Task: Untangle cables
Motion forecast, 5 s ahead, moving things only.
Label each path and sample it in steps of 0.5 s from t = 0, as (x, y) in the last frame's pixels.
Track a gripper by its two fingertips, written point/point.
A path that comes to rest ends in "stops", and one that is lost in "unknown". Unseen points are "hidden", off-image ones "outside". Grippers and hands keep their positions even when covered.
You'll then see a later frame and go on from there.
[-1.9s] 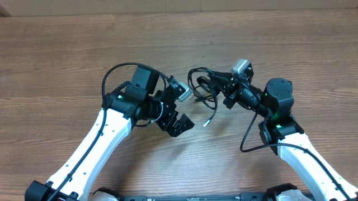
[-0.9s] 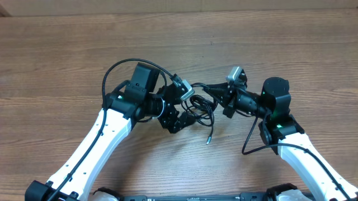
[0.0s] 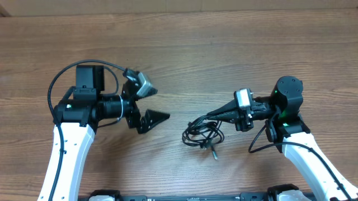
tangled black cables: (204, 132) (205, 132) (204, 133) (204, 133) (203, 132) (203, 131) (198, 126) (192, 118) (193, 113) (196, 111) (182, 113)
robot's left gripper: (157, 94)/(169, 116) (170, 101)/(177, 128) (177, 97)/(183, 120) (191, 108)/(194, 132) (196, 118)/(198, 138) (196, 127)/(196, 128) (189, 125)/(189, 125) (179, 121)/(179, 121) (174, 120)/(174, 120) (171, 118)/(171, 119) (168, 118)/(169, 118)
robot's right gripper: (208, 116)/(208, 116) (208, 118)/(208, 118) (207, 119)/(207, 119) (207, 119)/(207, 119) (207, 119)/(207, 119) (207, 119)/(207, 119) (207, 112)/(207, 112) (213, 97)/(213, 97) (223, 91)/(223, 91) (235, 90)/(235, 90) (235, 91)/(249, 86)

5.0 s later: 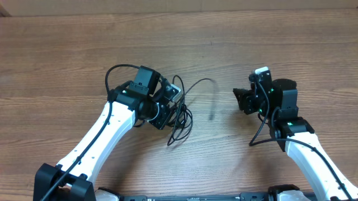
tangled black cables: (182, 113) (184, 114) (193, 117) (200, 119) (205, 119) (209, 118) (209, 121) (204, 123) (206, 124) (207, 121) (207, 117)
robot's left gripper: (168, 118)/(169, 118) (169, 118)/(170, 118) (178, 121)/(179, 121) (186, 122)/(186, 122) (193, 120)/(193, 120) (195, 119)/(195, 120) (196, 119)/(196, 119) (188, 131)/(188, 131) (181, 138)/(181, 138) (181, 137)/(181, 137) (186, 123)/(186, 123)
robot's right gripper: (235, 91)/(249, 86) (217, 101)/(235, 89) (211, 112)/(223, 99) (213, 112)/(222, 105) (215, 108)/(223, 106) (216, 107)/(221, 106) (219, 107)/(219, 107) (221, 94)/(221, 94) (244, 85)/(244, 85) (244, 91)/(264, 94) (222, 105)/(240, 107)

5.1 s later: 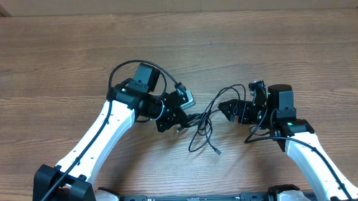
tangled black cables: (208, 116) (205, 109) (211, 112) (216, 114) (216, 117) (218, 118) (220, 117) (213, 115) (206, 112) (206, 109) (211, 106)
robot's left gripper: (187, 120)/(187, 120) (185, 110)/(185, 110) (194, 112)/(194, 112) (199, 115)/(199, 115) (201, 116)/(201, 116) (201, 117)/(201, 117) (201, 117)/(201, 117) (199, 116)/(199, 116) (186, 109)/(186, 109) (183, 108)/(183, 108) (191, 97)/(192, 98)
robot's right gripper: (220, 107)/(237, 109) (218, 110)/(234, 115) (219, 106)/(233, 117) (222, 106)/(231, 115) (225, 108)/(227, 111) (234, 116)/(234, 116) (253, 123)/(254, 123) (251, 116)/(269, 132) (225, 110)/(244, 118) (214, 121)/(230, 119) (215, 127)/(233, 125)

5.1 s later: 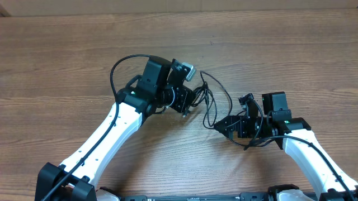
tangled black cables: (211, 105) (194, 90) (187, 90) (175, 104) (175, 105) (173, 104) (182, 111) (197, 119) (205, 122) (210, 122) (212, 123)
robot's left gripper: (194, 95)/(194, 95) (173, 77)/(174, 77) (167, 78)/(167, 78) (159, 100)/(159, 100) (157, 100)/(158, 100) (154, 99)/(154, 99) (166, 104)/(166, 104) (182, 108)/(182, 108) (194, 111)/(194, 111) (201, 112)/(201, 112) (201, 112)/(201, 112)
robot's right gripper: (216, 128)/(234, 127) (217, 131)/(235, 130) (216, 131)/(234, 130) (208, 122)/(215, 113) (209, 128)/(218, 124) (209, 135)/(216, 129) (209, 126)/(210, 113) (208, 117)/(216, 109) (208, 116)/(219, 108) (204, 120)/(214, 112) (202, 120)/(208, 116)

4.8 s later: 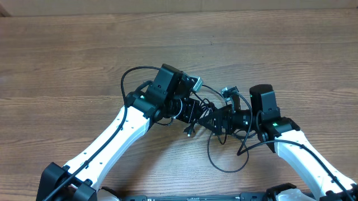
tangled black cables: (213, 122) (212, 123) (215, 124) (219, 122) (214, 117) (205, 112) (198, 110) (197, 111) (196, 118) (197, 128) (197, 133)
robot's left gripper: (201, 112)/(201, 112) (198, 115)/(198, 115) (197, 113)/(197, 113) (200, 113)/(200, 113) (189, 96)/(189, 96) (173, 87)/(173, 87) (166, 84)/(166, 84) (164, 90)/(164, 90) (171, 106)/(171, 106) (173, 110)/(173, 110) (172, 114)/(172, 114)
robot's right gripper: (200, 122)/(209, 115) (205, 118)/(206, 117) (217, 113)/(218, 113) (224, 117)/(225, 117) (219, 112)/(225, 114) (210, 106)/(224, 103) (215, 104)/(234, 89) (217, 115)/(235, 101) (211, 133)/(219, 107) (202, 122)/(215, 97) (193, 114)/(206, 82)

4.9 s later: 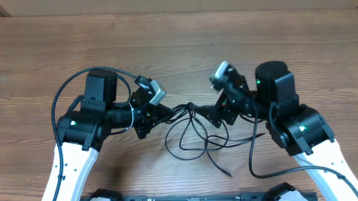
tangled black cables: (197, 132) (197, 134) (204, 137) (203, 138) (199, 141) (195, 143) (194, 143) (193, 141) (189, 141) (185, 142) (182, 142)
robot's left gripper: (172, 113)/(172, 113) (173, 114)/(173, 115) (176, 112)/(177, 112) (176, 111)/(176, 111) (174, 109)/(175, 109) (174, 109)/(174, 109) (172, 107)/(172, 108) (172, 107)/(172, 107) (170, 106)/(170, 106) stops
robot's right gripper: (194, 109)/(209, 81) (193, 121)/(199, 88) (192, 110)/(194, 95) (190, 109)/(192, 95) (189, 105)/(189, 105) (190, 108)/(190, 108) (197, 113)/(197, 113) (204, 114)/(204, 114) (211, 125)/(211, 125) (210, 124)/(210, 124) (191, 123)/(194, 110)

